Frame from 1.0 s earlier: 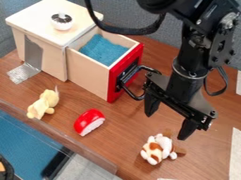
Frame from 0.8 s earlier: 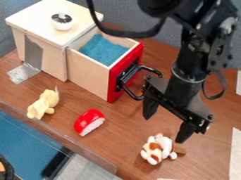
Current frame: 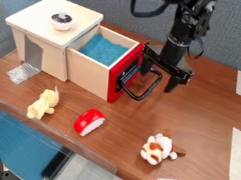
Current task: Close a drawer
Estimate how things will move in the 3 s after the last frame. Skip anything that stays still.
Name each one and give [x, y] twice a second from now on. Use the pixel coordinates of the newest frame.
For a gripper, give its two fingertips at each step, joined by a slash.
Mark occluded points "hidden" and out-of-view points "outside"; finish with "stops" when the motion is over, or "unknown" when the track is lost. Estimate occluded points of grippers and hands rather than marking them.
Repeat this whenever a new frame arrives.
wooden drawer with red front: [104, 63] [104, 63] [103, 62] [88, 55] [69, 46] [64, 44] [64, 44]
black robot gripper: [143, 74]/[167, 92] [144, 81]/[162, 95] [149, 87]/[154, 89] [133, 78]/[137, 80] [113, 69]/[117, 71] [107, 60]/[117, 64] [108, 46]/[128, 54]

